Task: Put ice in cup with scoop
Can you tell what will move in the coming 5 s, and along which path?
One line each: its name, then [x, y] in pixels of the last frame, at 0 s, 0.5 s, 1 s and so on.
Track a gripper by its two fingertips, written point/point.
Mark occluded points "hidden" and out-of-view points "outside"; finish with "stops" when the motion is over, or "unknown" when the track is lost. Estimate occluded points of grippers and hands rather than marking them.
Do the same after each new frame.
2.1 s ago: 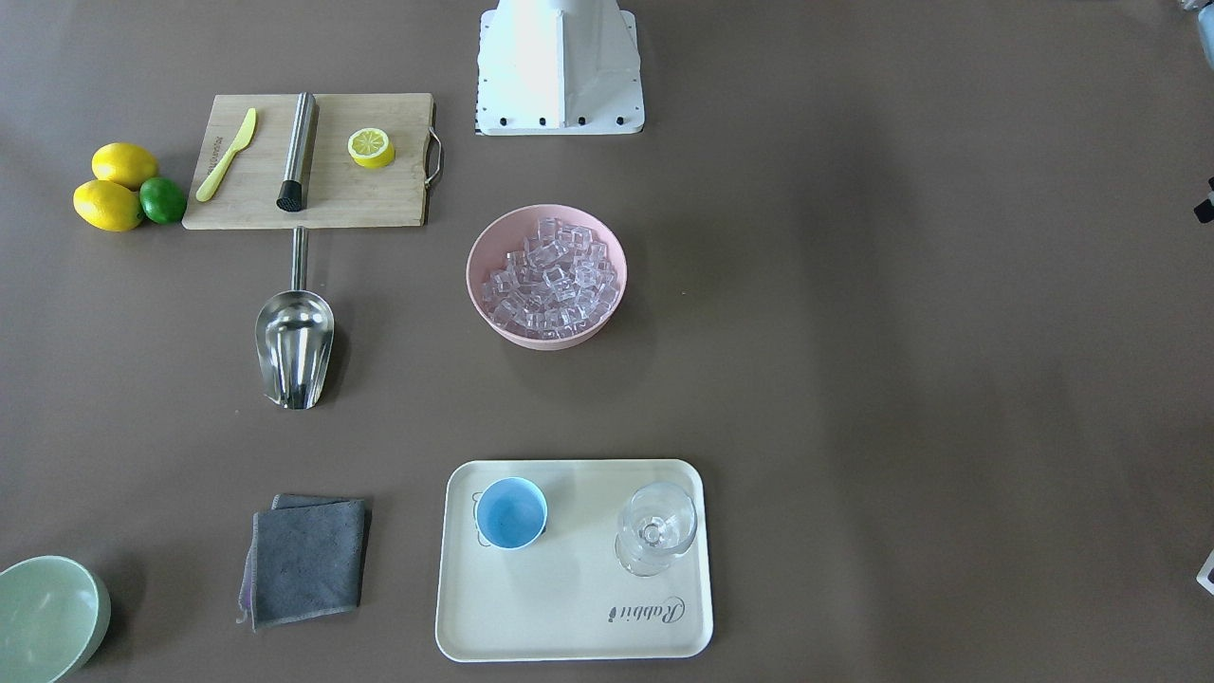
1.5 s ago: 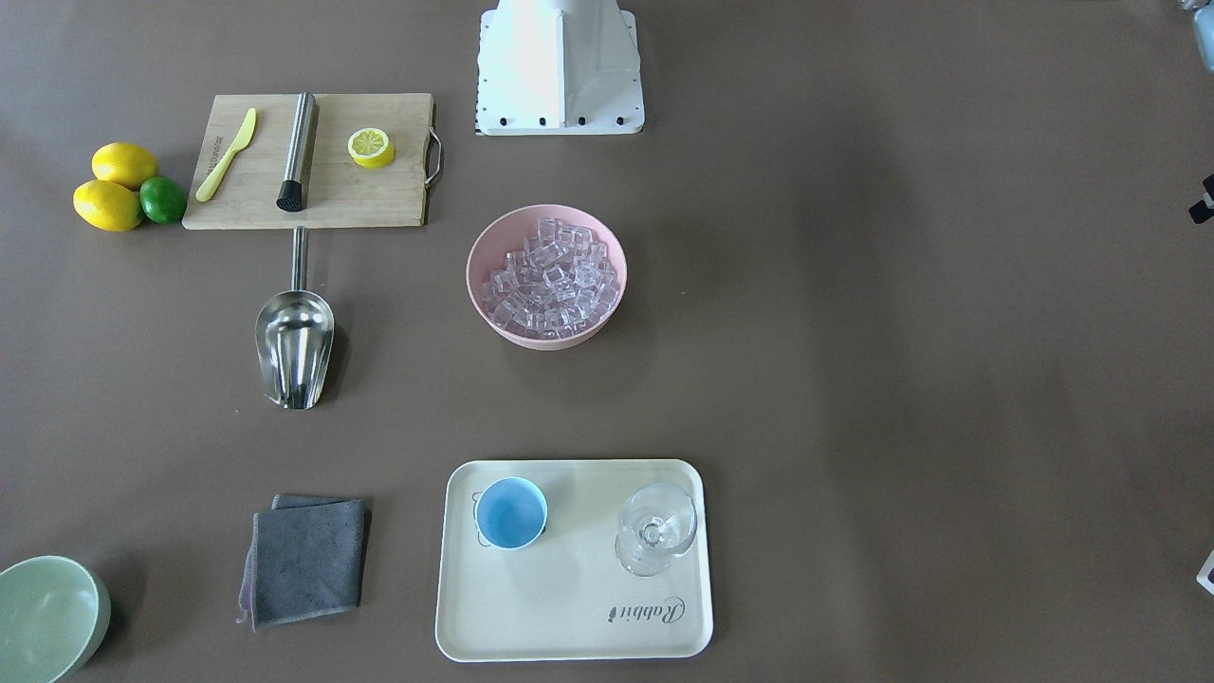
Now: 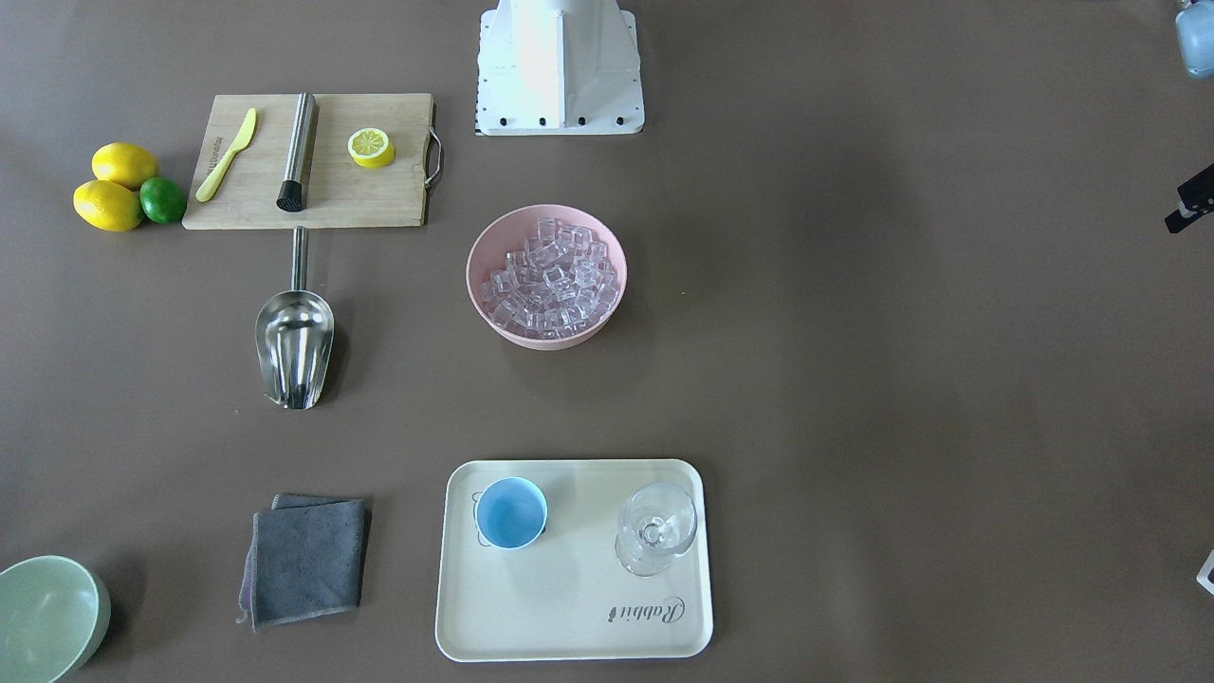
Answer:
metal scoop: [296, 334] [296, 334] [296, 334] [296, 334] [296, 334] [296, 334] [296, 334] [296, 334] [269, 328] [238, 321] [216, 311]
robot's left gripper: outside/[1173, 222] [1198, 239]/[1127, 224] [1110, 261]/[1039, 229] [1017, 283]/[952, 238] [889, 272]/[838, 218] [781, 252]/[743, 200] [743, 245]/[709, 199] [721, 236]/[690, 188] [697, 238]/[670, 188] [671, 243]/[648, 192] [652, 256]/[634, 206]
robot's right gripper: outside [83, 220]/[5, 225] [218, 232]/[147, 235] [287, 255]/[219, 254] [323, 248]/[258, 248] [328, 244]/[271, 244] [331, 246]/[275, 248] [322, 250]/[289, 251] [314, 249]/[299, 249] [305, 235]/[290, 235] [222, 226]/[203, 229]

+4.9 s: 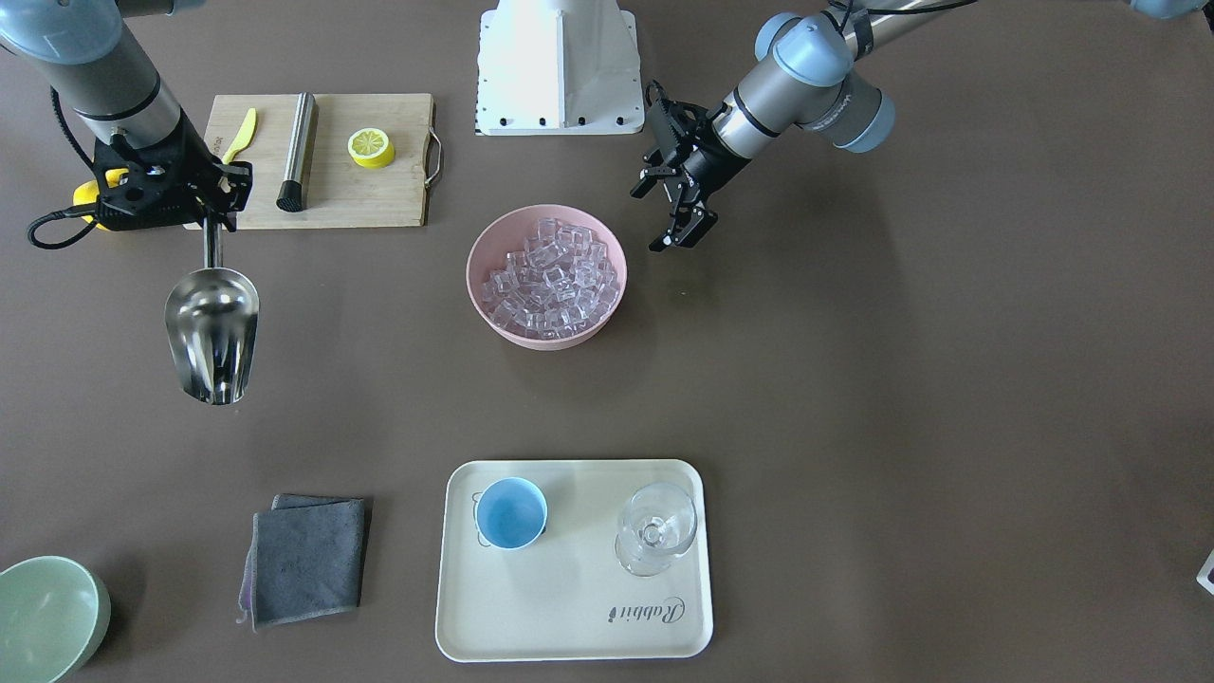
metal scoop: [212, 315] [230, 293] [259, 263] [294, 228] [329, 193] [366, 185] [404, 185] [440, 187] [454, 198] [468, 209] [484, 226]
robot's left gripper: [655, 251]/[635, 202] [662, 278]/[642, 228] [658, 299]/[645, 247] [650, 306]/[642, 255] [653, 309]/[644, 258] [652, 308]/[644, 256] [651, 309]/[643, 258] [648, 319]/[638, 269] stops
robot's right gripper: [237, 226]/[220, 228] [202, 208]/[184, 213] [201, 172]/[184, 181] [218, 140]/[202, 151] [225, 133]/[213, 146] [272, 105]/[260, 119] [327, 93]/[316, 106] [355, 96]/[343, 108] [384, 101]/[373, 113] [387, 114]/[377, 127] [400, 143]/[390, 155]

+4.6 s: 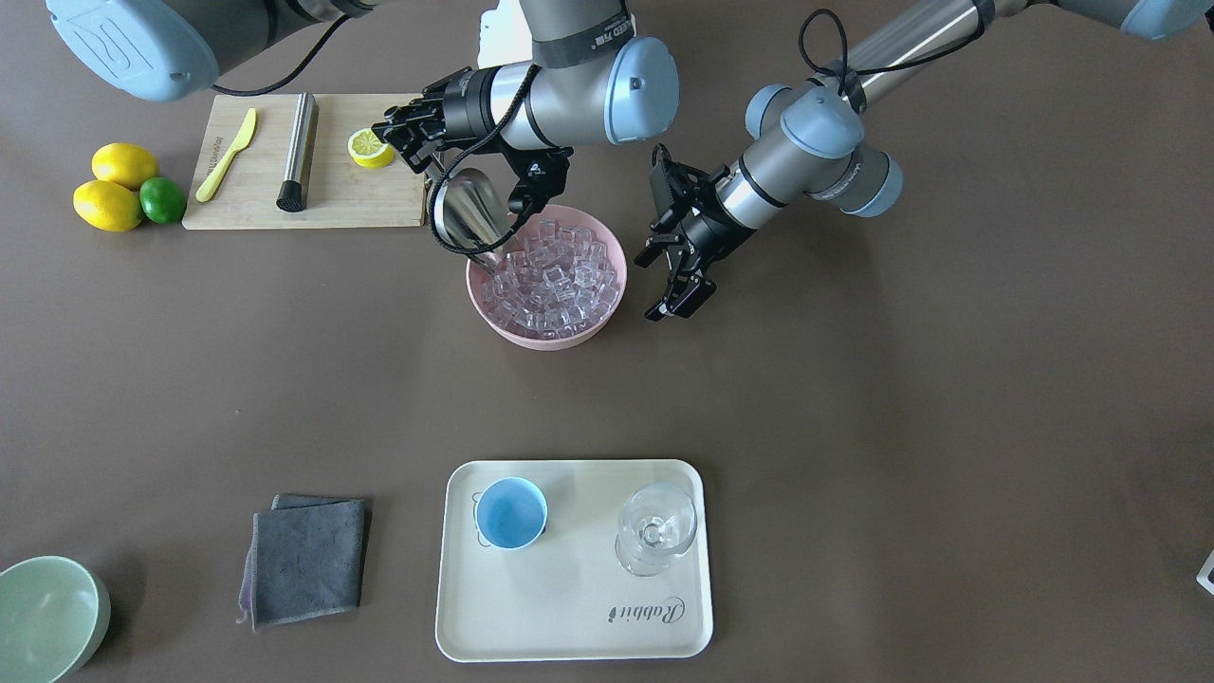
metal scoop: [472, 212] [488, 232] [497, 243] [497, 245] [497, 246] [500, 245] [505, 241] [510, 238] [516, 235] stops
pink bowl of ice: [546, 277] [546, 276] [545, 273] [542, 267] [538, 261] [539, 256] [542, 251] [546, 250] [551, 255] [555, 259] [558, 262]
portion of clear ice cubes: [537, 279] [540, 281] [544, 281] [546, 275] [549, 270] [551, 263] [554, 253] [557, 246] stops
single clear ice cube: [596, 256] [599, 256] [601, 252] [599, 241] [598, 231] [600, 223] [606, 216] [613, 216] [625, 227] [637, 237] [649, 247]
robot's right gripper: [390, 122]/[380, 134] [404, 151]/[395, 163] [418, 171]/[410, 182] [402, 182]/[395, 194] [389, 197]/[383, 209] [400, 212]/[395, 224] [406, 219]/[401, 231] [416, 208]/[412, 220] stops

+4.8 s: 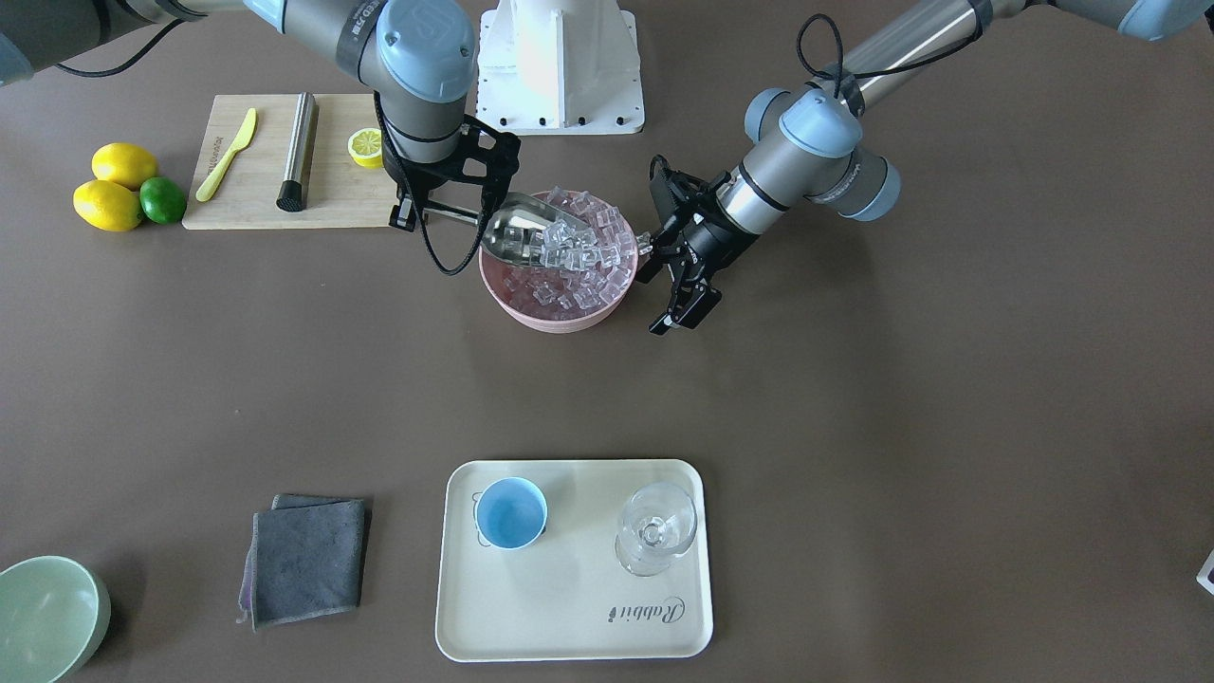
metal scoop: [524, 230] [521, 228] [518, 226] [512, 227] [465, 269] [417, 312] [430, 338] [446, 364] [462, 389] [483, 401] [505, 412]
portion of clear ice cubes: [563, 241] [557, 239] [550, 237] [540, 240] [490, 292] [440, 345] [447, 372] [456, 397] [466, 422] [486, 440] [505, 459]
single clear ice cube: [643, 243] [657, 251] [670, 260] [683, 268] stops
robot's left gripper: [656, 337]/[641, 289] [657, 337]/[642, 289] [662, 335]/[647, 287] [676, 328]/[659, 279] [727, 284]/[707, 238] [846, 262]/[815, 217] [1056, 270]/[993, 233] [1179, 237]/[1104, 205] outside/[1156, 188] outside/[1192, 187] outside/[1209, 187]
robot's right gripper: [418, 205]/[413, 219] [419, 206]/[415, 220] [416, 208]/[412, 223] [401, 216]/[396, 231] [378, 220]/[368, 234] [368, 231]/[352, 240] [360, 251]/[341, 255] [395, 234]/[377, 237] [473, 267]/[455, 269] [527, 287]/[509, 287] [535, 285]/[517, 284]

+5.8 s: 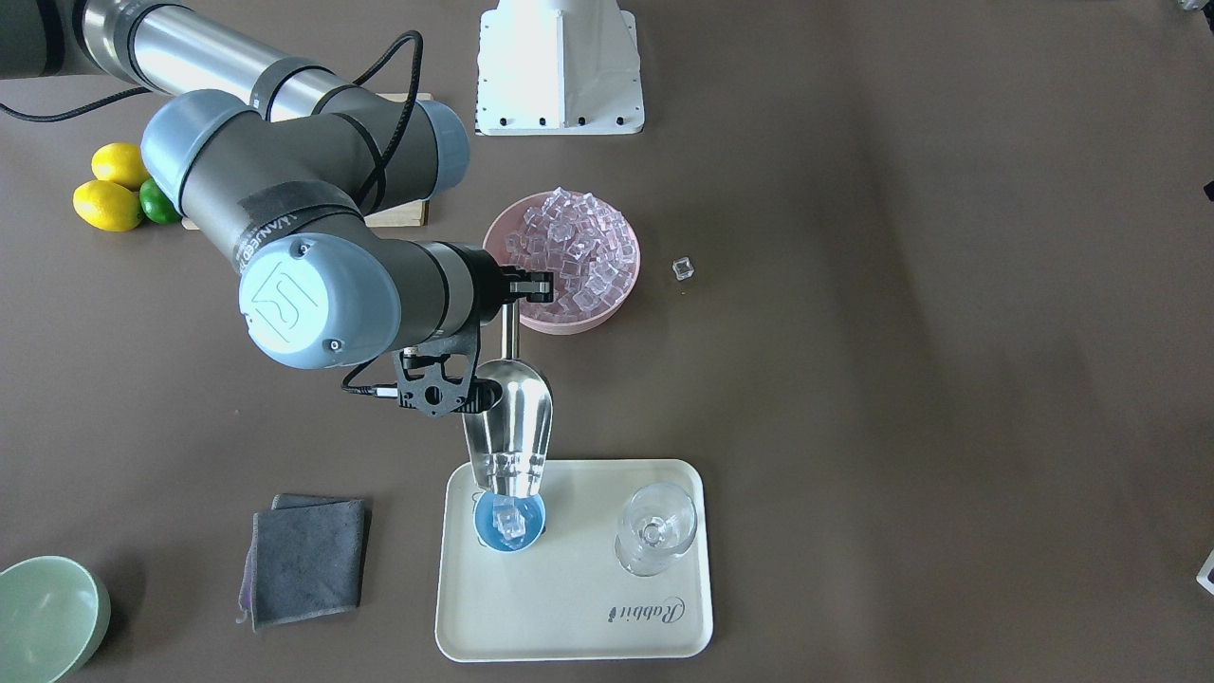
metal scoop: [508, 414] [507, 412] [503, 410] [446, 395] [374, 359] [321, 331] [302, 327] [293, 326] stops
robot's left gripper: outside/[1210, 188] outside/[1212, 189] outside outside stops
robot's right gripper: [531, 280]/[513, 280] [530, 281]/[512, 280] [527, 279]/[509, 278] [497, 273]/[479, 273] [389, 238]/[371, 238] [351, 226]/[334, 226] [324, 240]/[308, 240] stops

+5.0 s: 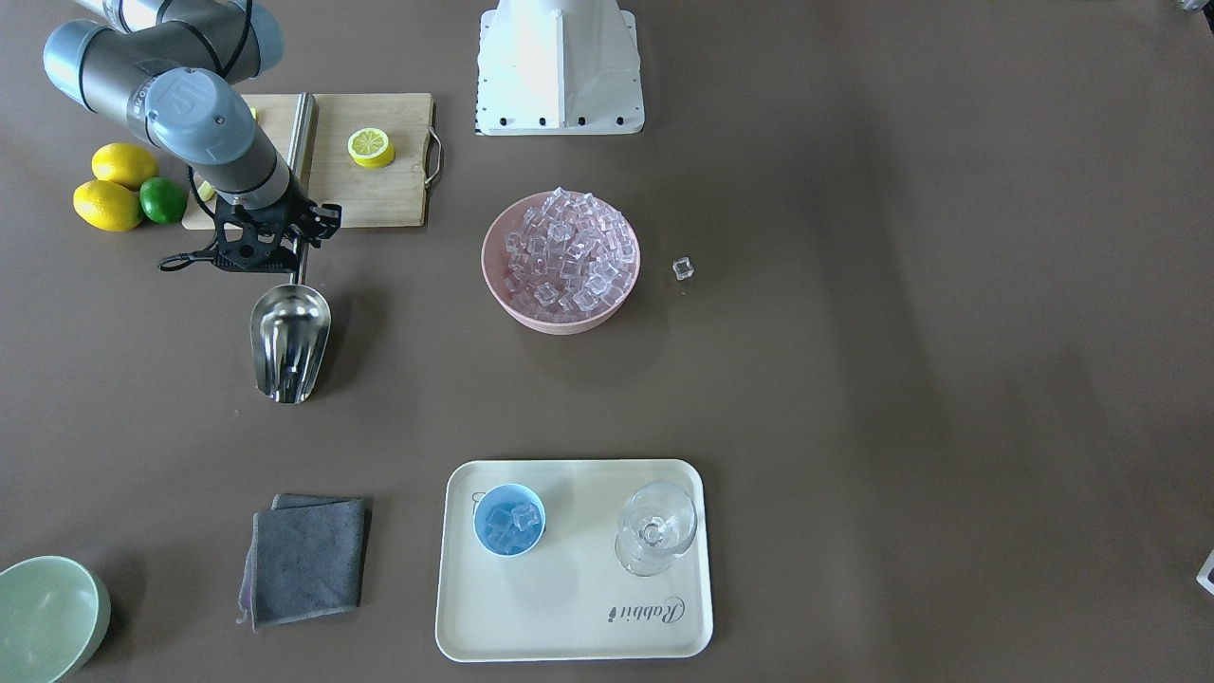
robot's right gripper: [318, 243]/[303, 243] [338, 252]/[303, 253] [350, 249]/[287, 250] [348, 235]/[282, 236] [304, 240]/[232, 243] [118, 260]/[32, 268] outside outside outside stops

